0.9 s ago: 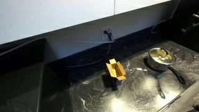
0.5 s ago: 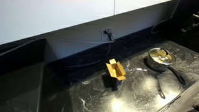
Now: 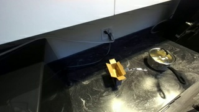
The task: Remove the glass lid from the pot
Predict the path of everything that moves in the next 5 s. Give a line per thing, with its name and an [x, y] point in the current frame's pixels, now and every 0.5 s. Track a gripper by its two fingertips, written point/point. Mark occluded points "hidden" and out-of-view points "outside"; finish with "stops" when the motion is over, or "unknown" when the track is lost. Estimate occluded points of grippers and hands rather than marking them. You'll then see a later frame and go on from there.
glass lid with black handle: [162, 56] [162, 56] [162, 56] [162, 56] [163, 54] [164, 51] [162, 62] [160, 73] [157, 83] [149, 86] [142, 87]
gripper: [186, 38]/[175, 40] [177, 45]/[167, 48] [171, 49]/[161, 51] [167, 51]/[162, 53] [165, 52]/[163, 52] [167, 47]/[165, 48] [171, 49]/[170, 50] [164, 62]/[164, 63] [159, 76]/[159, 78] [150, 80]/[151, 82] [144, 82]/[144, 84]

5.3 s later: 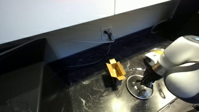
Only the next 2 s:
gripper: [142, 82]/[142, 84] [141, 79]/[141, 83] [145, 69]/[143, 79] [157, 57]/[153, 67] [160, 54]/[157, 65]

